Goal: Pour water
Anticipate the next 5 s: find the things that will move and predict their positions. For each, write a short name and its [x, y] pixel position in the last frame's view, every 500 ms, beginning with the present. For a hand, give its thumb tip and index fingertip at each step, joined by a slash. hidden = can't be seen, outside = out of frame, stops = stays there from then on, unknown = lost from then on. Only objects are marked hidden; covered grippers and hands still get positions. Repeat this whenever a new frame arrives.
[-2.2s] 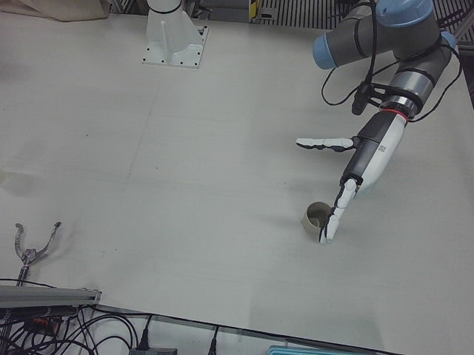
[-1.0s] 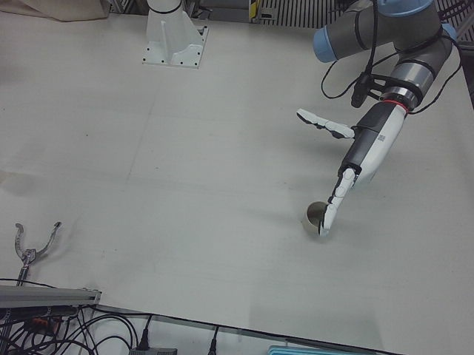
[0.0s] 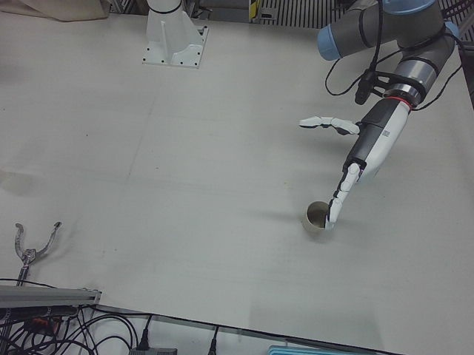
right robot hand: [300, 124]/[328, 227] [302, 126]/[332, 227] [303, 128]/[335, 226] [317, 147]/[346, 232] [332, 167]/[359, 239] [336, 177]/[361, 245] [331, 181]/[357, 251] [327, 184]/[353, 258] [317, 184]/[339, 256] [311, 188]/[331, 259] [305, 191]/[324, 263]

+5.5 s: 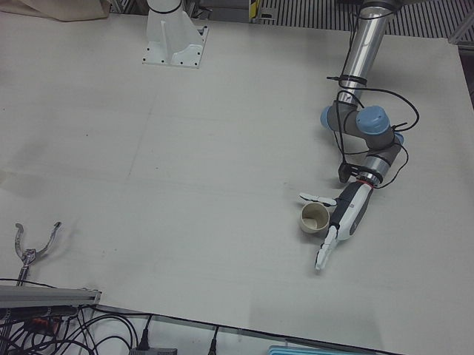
beige cup: [314, 218] [320, 216] [324, 213] [327, 207] [329, 201] [326, 192] [319, 182] stops
right robot hand: [300, 195]/[318, 268] [306, 197]/[314, 243] [311, 194]/[312, 225] [311, 186]/[314, 220] [312, 178]/[316, 215] [308, 168]/[312, 206] [300, 157]/[304, 195] stops

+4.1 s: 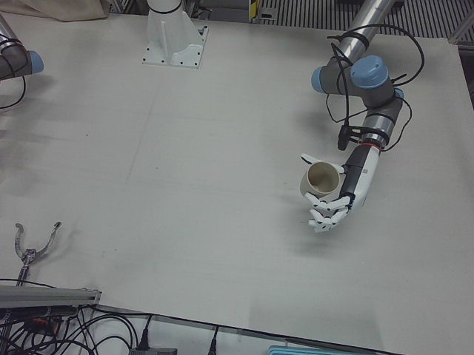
beige cup: [320, 180] [320, 182] [319, 184] [315, 185] [312, 186] [310, 189] [312, 189] [313, 189] [314, 187] [289, 179] [247, 169]
right robot hand: [301, 156]/[306, 194] [301, 158]/[305, 195] [300, 160]/[305, 197] [297, 162]/[301, 199] [293, 163]/[298, 200] [291, 165]/[296, 203] [293, 166]/[298, 203] [294, 167]/[299, 203] [295, 165]/[300, 201] [273, 158]/[274, 193] [237, 147]/[231, 182]

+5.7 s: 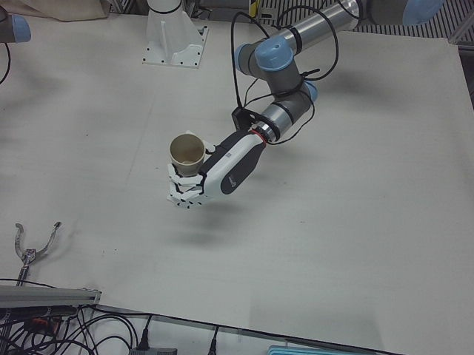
beige cup: [188, 155] [151, 140] [121, 117] [109, 104] [104, 96] [100, 91] [103, 94] [134, 127] [197, 159] [259, 179] [273, 183]
cream white cup: hidden hidden hidden hidden [10, 44] [15, 46] [21, 47] hidden hidden hidden hidden
right robot hand: [187, 132]/[169, 165] [155, 120]/[131, 149] [129, 101]/[103, 125] [120, 90]/[91, 111] [118, 84]/[86, 103] [116, 80]/[83, 98] [118, 81]/[85, 101] [144, 107]/[115, 136] [198, 136]/[180, 171] [251, 157]/[244, 193] [263, 161]/[258, 196]
left robot hand: outside outside outside outside [10, 27]/[10, 64] [15, 28]/[16, 65] [21, 30]/[25, 67] outside outside outside outside

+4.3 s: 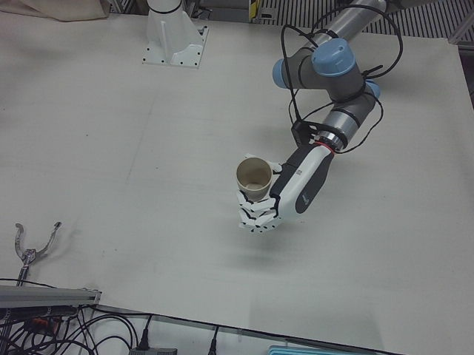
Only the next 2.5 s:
beige cup: [254, 178] [268, 181] [283, 185] [308, 191] [333, 196] [359, 201]
right robot hand: [247, 155]/[238, 192] [258, 160]/[252, 195] [271, 164]/[268, 199] [292, 171]/[294, 205] [314, 176]/[321, 210] [338, 181]/[347, 213]

